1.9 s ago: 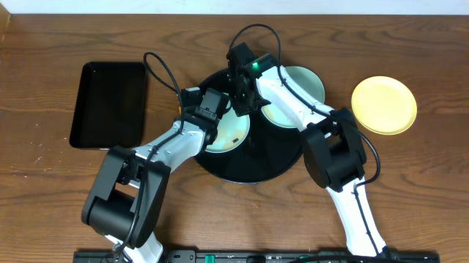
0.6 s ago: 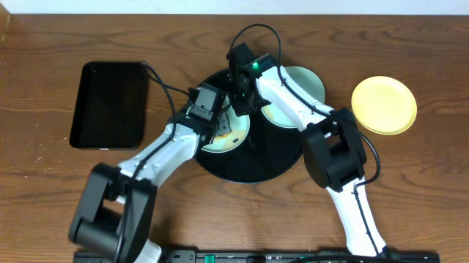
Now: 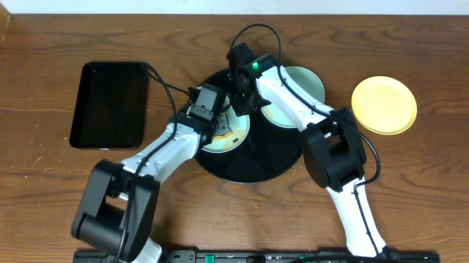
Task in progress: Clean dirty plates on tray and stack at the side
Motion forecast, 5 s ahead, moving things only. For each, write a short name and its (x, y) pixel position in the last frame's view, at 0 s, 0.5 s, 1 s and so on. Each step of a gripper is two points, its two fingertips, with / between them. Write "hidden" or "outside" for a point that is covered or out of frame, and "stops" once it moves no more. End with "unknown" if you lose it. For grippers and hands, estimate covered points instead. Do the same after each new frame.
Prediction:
robot's left gripper: (207, 123)/(219, 120) (209, 115)/(217, 113) (215, 120)/(217, 119) (207, 120)/(209, 120) (207, 113)/(214, 112) (211, 124)/(212, 124) (208, 116)/(215, 115) (211, 119)/(213, 119) (208, 111)/(212, 111) (209, 119)/(210, 119) (208, 121)/(212, 120)

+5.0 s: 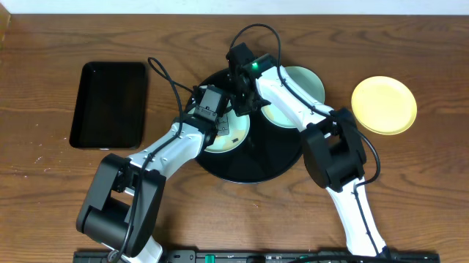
robot's left gripper: (208, 121)/(212, 120) (208, 121)/(212, 120) (200, 122)/(218, 120) (203, 111)/(216, 109) (204, 118)/(206, 117) (202, 118)/(203, 117) (201, 118)/(203, 118) (202, 119)/(203, 119) (195, 125)/(209, 121) (192, 118)/(213, 112) (192, 121)/(209, 116)

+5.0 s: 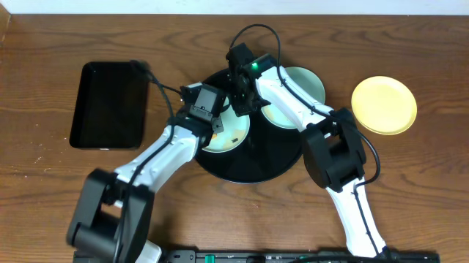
orange and green sponge: (209, 128) hidden hidden hidden hidden hidden (220, 138) hidden hidden hidden hidden
robot's left gripper: (192, 121)/(209, 116) (199, 121)/(205, 120) (203, 110)/(204, 110) (208, 119)/(209, 118) (186, 127)/(187, 127) (198, 114)/(199, 114) (214, 131)/(215, 131) (188, 124)/(190, 124) (192, 116)/(194, 115) (207, 109)/(208, 108) (210, 109)/(212, 108)

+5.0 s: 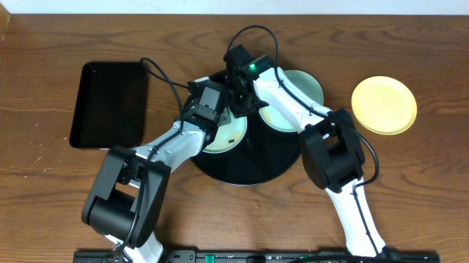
pale green plate with crumbs: (218, 123) (218, 123) (218, 123) (218, 123) (218, 123) (218, 123) (218, 123) (217, 122) (217, 122) (228, 96) (240, 83)
orange and green sponge: hidden hidden (220, 100) (218, 101) hidden (211, 128) (207, 135) hidden hidden hidden hidden
robot's left gripper: (210, 109)/(212, 108) (207, 102)/(208, 101) (217, 103)/(218, 102) (205, 103)/(206, 103) (186, 104)/(187, 104) (199, 115)/(201, 115) (205, 131)/(207, 130) (182, 121)/(183, 121) (172, 100)/(174, 100) (173, 121)/(175, 120) (174, 121)/(175, 120)
robot's right gripper: (242, 112)/(242, 112) (242, 112)/(242, 112) (242, 112)/(242, 112) (242, 113)/(242, 113) (242, 113)/(242, 113) (242, 112)/(242, 112) (242, 112)/(242, 112) (242, 113)/(242, 113) (243, 112)/(243, 112) (254, 79)/(254, 79) (262, 63)/(262, 63)

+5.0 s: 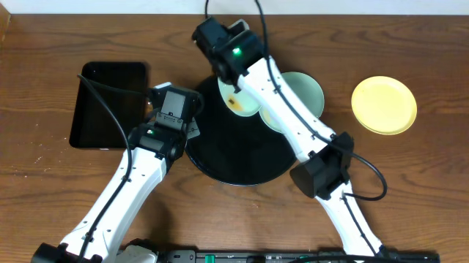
pale green plate with crumbs: (240, 83) (255, 74) (261, 71) (258, 79) (285, 76) (329, 70) (370, 87) (411, 103) (401, 104) (392, 104) (384, 104)
robot's right gripper: (262, 63)/(262, 63) (271, 56)/(271, 56) (273, 53)/(273, 53) (270, 65)/(270, 65) (314, 70)/(314, 70) (368, 70)/(368, 70) (410, 95)/(410, 95) (443, 120)/(443, 120) (419, 121)/(419, 121) (392, 113)/(414, 137) (340, 72)/(361, 77)

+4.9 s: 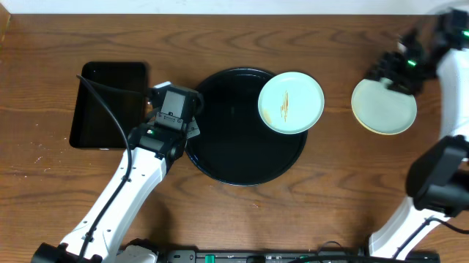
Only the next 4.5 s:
pale green plate with sauce streaks: (291, 103) (291, 103) (293, 104) (293, 104) (290, 105) (285, 107) (285, 107) (285, 107) (285, 108) (286, 112)
robot's right gripper: (361, 75)/(382, 84) (298, 100)/(319, 94) (306, 100)/(321, 96) (317, 81)/(338, 78) (322, 102)/(336, 102) (323, 92)/(342, 92) (298, 97)/(319, 92) (304, 101)/(321, 96) (310, 104)/(320, 102) (316, 104)/(317, 104)

